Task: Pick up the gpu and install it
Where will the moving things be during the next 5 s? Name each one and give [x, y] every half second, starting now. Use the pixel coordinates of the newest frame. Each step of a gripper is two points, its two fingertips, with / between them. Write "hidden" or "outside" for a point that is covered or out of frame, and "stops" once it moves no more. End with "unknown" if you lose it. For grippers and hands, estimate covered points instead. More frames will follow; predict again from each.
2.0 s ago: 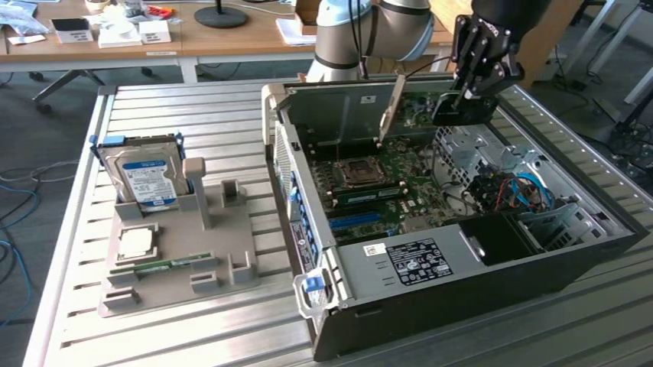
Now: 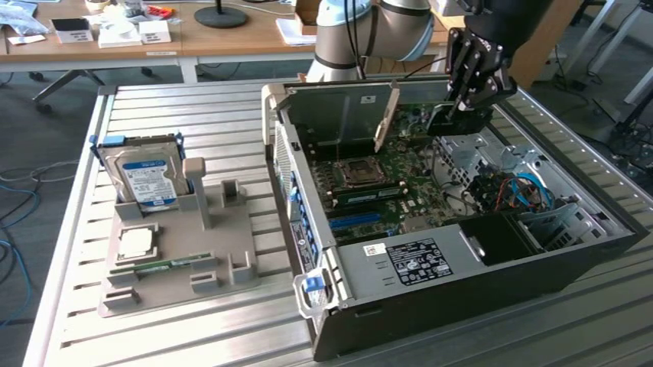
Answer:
graphics card: [434, 120] [431, 121] [430, 123] [430, 125] [429, 126] [429, 126] [427, 127] stops
gripper: [450, 109]/[455, 117] [449, 109]/[454, 117] [447, 111]/[452, 119] [447, 113]/[452, 122] [447, 113]/[452, 122] [446, 114]/[451, 122] [444, 114]/[449, 123] [442, 116]/[446, 125] stops

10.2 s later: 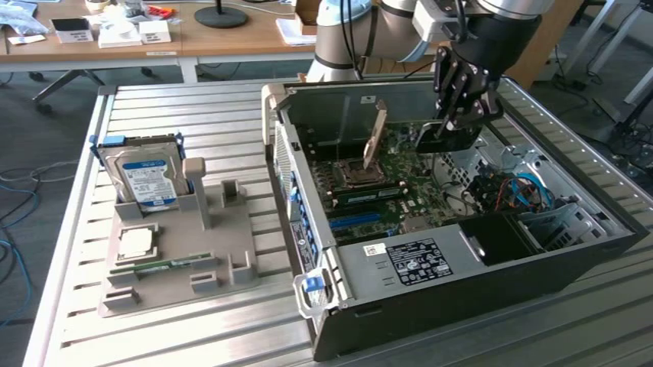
graphics card: [420, 138] [420, 141] [420, 144] [420, 145] [420, 146] [418, 149] [417, 150] [416, 150] [411, 152] [409, 155] [407, 156]
gripper: [439, 127]/[444, 136] [439, 129]/[444, 138] [440, 133]/[444, 142] [440, 134]/[444, 144] [439, 135]/[444, 144] [437, 138]/[442, 148] [437, 139]/[441, 148] [435, 139]/[439, 149] [431, 141]/[435, 150] stops

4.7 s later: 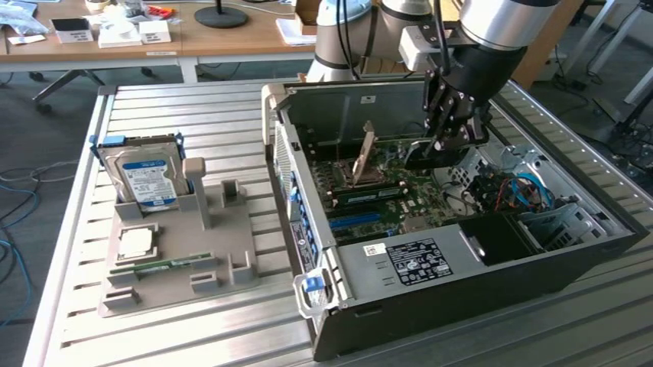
graphics card: [408, 156] [407, 156] [405, 157] [402, 159] [399, 160] [396, 162] [394, 163] [392, 166] stops
gripper: [428, 145]/[432, 154] [428, 145]/[432, 154] [424, 146]/[428, 155] [421, 150]/[425, 159] [420, 151]/[424, 161] [418, 152]/[422, 161] [417, 153]/[421, 163] [415, 157]/[418, 166] stops

